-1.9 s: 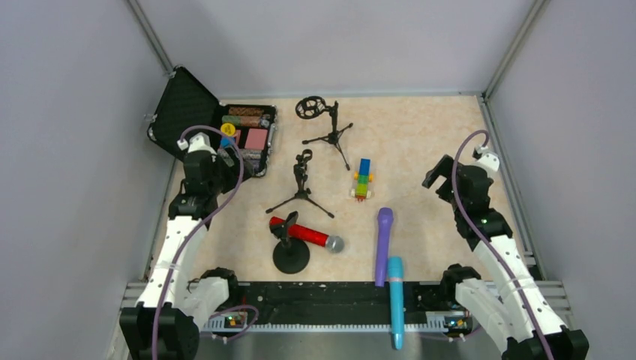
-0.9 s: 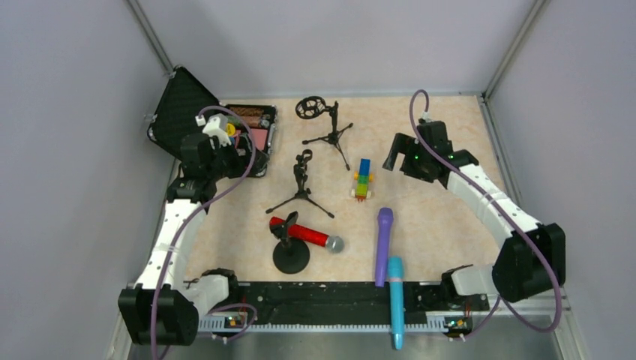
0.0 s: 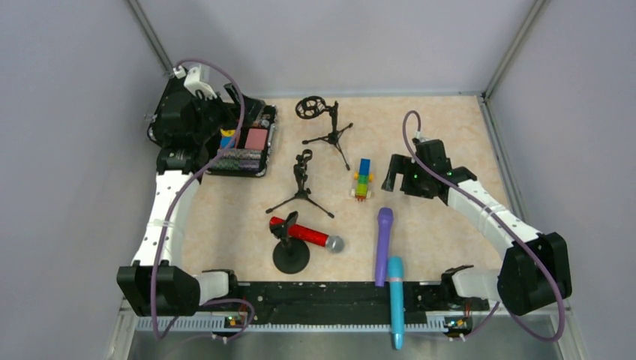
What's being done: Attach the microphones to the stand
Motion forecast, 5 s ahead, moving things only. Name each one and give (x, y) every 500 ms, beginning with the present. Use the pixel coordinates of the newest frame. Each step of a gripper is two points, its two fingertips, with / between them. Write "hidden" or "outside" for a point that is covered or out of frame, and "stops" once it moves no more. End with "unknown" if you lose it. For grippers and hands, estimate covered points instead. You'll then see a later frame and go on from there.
purple microphone: (383, 246) (383, 246) (382, 244) (382, 242) (381, 231) (381, 223) (382, 222) (382, 220) (381, 211) (383, 192) (388, 177)
robot's left gripper: (240, 106)/(262, 102) (257, 112)/(275, 107) (254, 109)/(273, 107) (253, 109)/(273, 107) (253, 110)/(273, 109) (254, 111)/(273, 110) (254, 111)/(273, 110) (254, 111)/(274, 110) stops
robot's right gripper: (383, 187)/(410, 192) (384, 206)/(410, 211) (374, 227)/(399, 228) (374, 227)/(390, 227) (372, 210)/(384, 210) (374, 204)/(397, 203) (380, 214)/(398, 213) (378, 211)/(386, 211) (375, 206)/(384, 205) (376, 175)/(384, 174) (382, 166)/(390, 164)

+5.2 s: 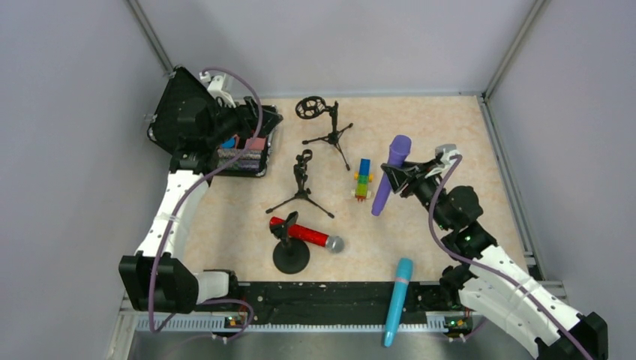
purple microphone: (391, 173) (376, 172) (370, 174) (371, 165) (367, 158) (359, 155) (360, 158) (361, 160) (368, 168) (382, 183) (393, 195)
robot's left gripper: (261, 114)/(281, 116) (307, 133)/(324, 144) (344, 171)/(357, 183) (366, 185)/(376, 195) (369, 188)/(374, 192) (359, 183)/(364, 188) (361, 189)/(366, 194) (361, 191)/(366, 196) (334, 176)/(353, 190) (334, 178)/(350, 201) (347, 206)/(354, 235)
robot's right gripper: (384, 163)/(392, 160) (367, 162)/(374, 158) (361, 163)/(366, 159) (364, 150)/(369, 147) (359, 152)/(371, 146) (355, 162)/(362, 153) (351, 160)/(353, 155) (351, 159)/(353, 157) (357, 160)/(360, 158) (377, 180)/(382, 180) (385, 191)/(391, 191)

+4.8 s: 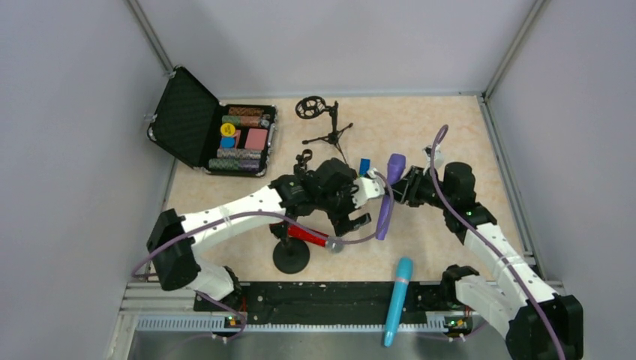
purple microphone: (391, 195) (396, 196) (400, 188) (404, 179) (407, 171) (420, 136) (424, 122) (426, 123) (433, 123) (425, 135) (415, 149)
red microphone with silver head: (308, 235) (308, 235) (313, 234) (317, 234) (322, 234) hidden hidden hidden (368, 216) stops
robot's left gripper: (347, 199)/(356, 228) (339, 215)/(344, 244) (332, 224)/(338, 251) (326, 232)/(331, 252) (339, 229)/(343, 244) (365, 227)/(368, 244) (395, 212)/(399, 228) (393, 197)/(401, 224) (373, 174)/(385, 202) (334, 151)/(357, 173) (296, 150)/(322, 165)
robot's right gripper: (382, 190)/(388, 190) (389, 191)/(395, 192) (391, 191)/(397, 192) (391, 191)/(398, 192) (399, 169)/(406, 170) (417, 119)/(425, 121) (417, 116)/(424, 117) (416, 116)/(423, 118) (424, 117)/(432, 119) (426, 121)/(434, 123) (410, 141)/(418, 143)

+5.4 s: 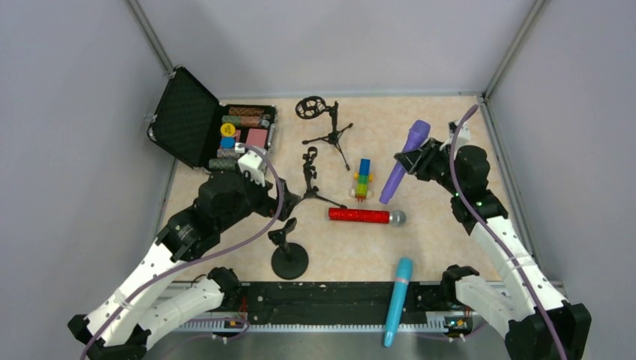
black round-base microphone stand: (287, 252) (287, 252) (287, 252) (287, 251) (289, 246) (305, 240) (317, 236) (323, 236) stops
robot's left gripper: (273, 186)/(299, 197) (270, 203)/(294, 212) (282, 214)/(303, 227) (281, 215)/(294, 224) (288, 222)/(289, 223) (304, 211)/(306, 214) (326, 214)/(327, 218) (332, 210)/(336, 223) (346, 188)/(355, 212) (329, 138)/(350, 164) (296, 165)/(319, 179)

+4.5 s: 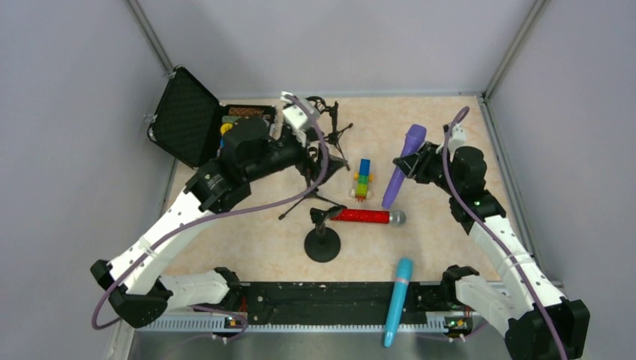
purple microphone: (404, 165) (405, 163) (389, 165) (381, 169) (379, 175) (368, 184) (365, 185) (357, 188) (346, 191) (343, 191) (341, 190)
robot's left gripper: (325, 136)/(347, 162) (294, 166)/(318, 180) (278, 191)/(302, 204) (286, 200)/(303, 223) (301, 201)/(311, 232) (314, 199)/(321, 229) (322, 202)/(328, 230) (324, 211)/(325, 217) (325, 207)/(327, 218) stops
robot's right gripper: (396, 159)/(403, 161) (396, 159)/(403, 159) (377, 164)/(384, 161) (370, 168)/(375, 161) (367, 179)/(370, 169) (357, 190)/(359, 180) (354, 191)/(356, 180) (346, 194)/(348, 184) (336, 197)/(338, 187) stops

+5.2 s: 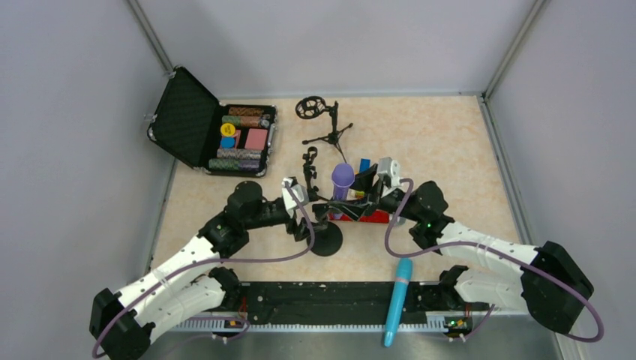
robot's left gripper: (319, 200)/(327, 225) (314, 198)/(324, 228) (304, 202)/(318, 230) (306, 209)/(320, 234) (314, 206)/(326, 232) (321, 208)/(330, 229) (328, 207)/(333, 224) (329, 212)/(332, 220) (329, 212)/(331, 220) (325, 213)/(328, 221) (327, 206)/(329, 213)
robot's right gripper: (328, 201)/(333, 182) (327, 205)/(336, 174) (328, 205)/(338, 176) (329, 203)/(340, 174) (329, 202)/(340, 173) (329, 201)/(340, 172) (329, 201)/(341, 171) (329, 201)/(341, 171) (339, 210)/(352, 179) (350, 230)/(361, 200) (343, 235)/(351, 207)

